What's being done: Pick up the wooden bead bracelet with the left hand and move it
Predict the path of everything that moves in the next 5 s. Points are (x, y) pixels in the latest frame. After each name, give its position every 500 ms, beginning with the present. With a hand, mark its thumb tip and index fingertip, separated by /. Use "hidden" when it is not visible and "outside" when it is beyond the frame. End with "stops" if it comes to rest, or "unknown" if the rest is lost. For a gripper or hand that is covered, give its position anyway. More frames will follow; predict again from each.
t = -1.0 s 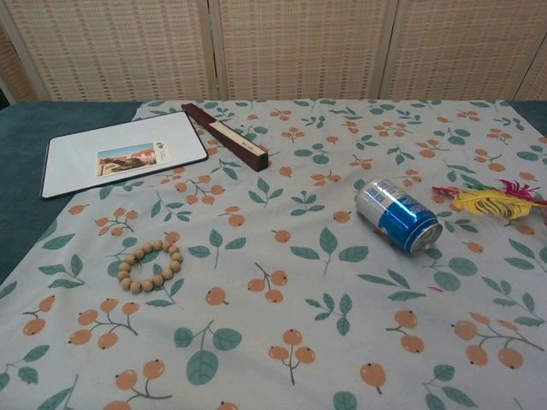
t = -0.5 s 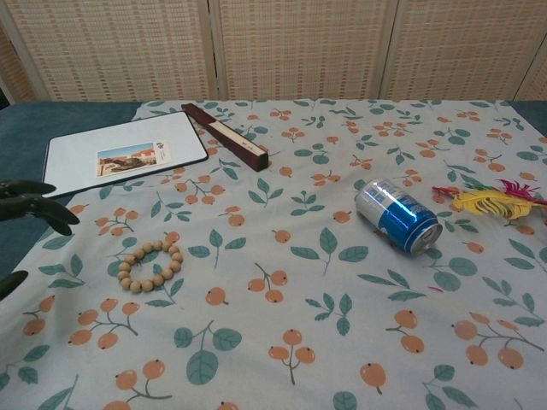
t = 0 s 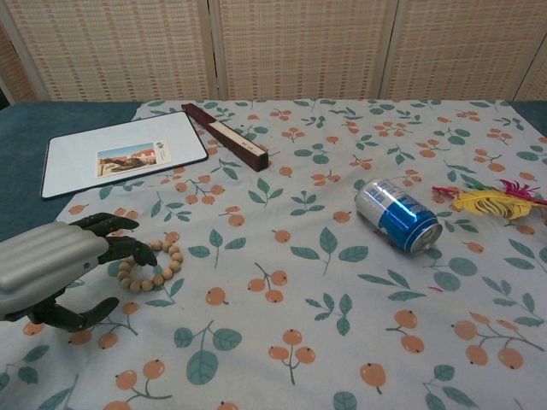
wooden bead bracelet: (150, 266) (146, 263) (140, 258) (114, 228) (61, 164) (37, 142) (48, 79) (51, 109) (63, 148) (72, 148) (84, 142)
left robot hand: (117, 301)/(145, 263) (121, 296)/(139, 275) (122, 281)/(130, 269) (105, 240)/(107, 234) (67, 165)/(64, 165) (43, 130)/(45, 139) (44, 72)/(49, 62) (42, 71)/(70, 101) (63, 114)/(74, 137) (66, 125)/(79, 136) (80, 123)/(100, 131)

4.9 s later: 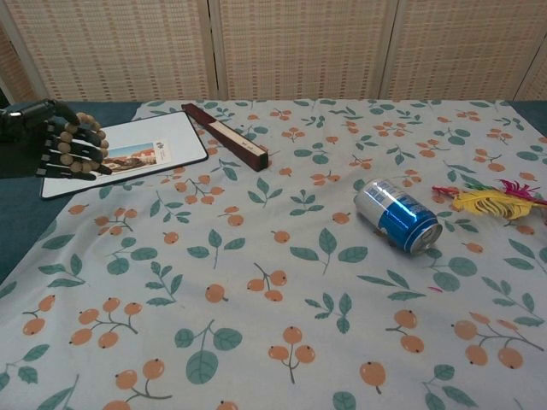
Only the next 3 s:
wooden bead bracelet: (83, 143) (89, 134) (96, 131) (98, 139) (99, 150) (109, 186) (140, 231)
left robot hand: (79, 124)/(95, 132) (86, 121)/(119, 125) (88, 107)/(130, 119) (89, 104)/(121, 122) (97, 133)/(117, 133) (117, 191)/(130, 180) (130, 251)/(159, 223)

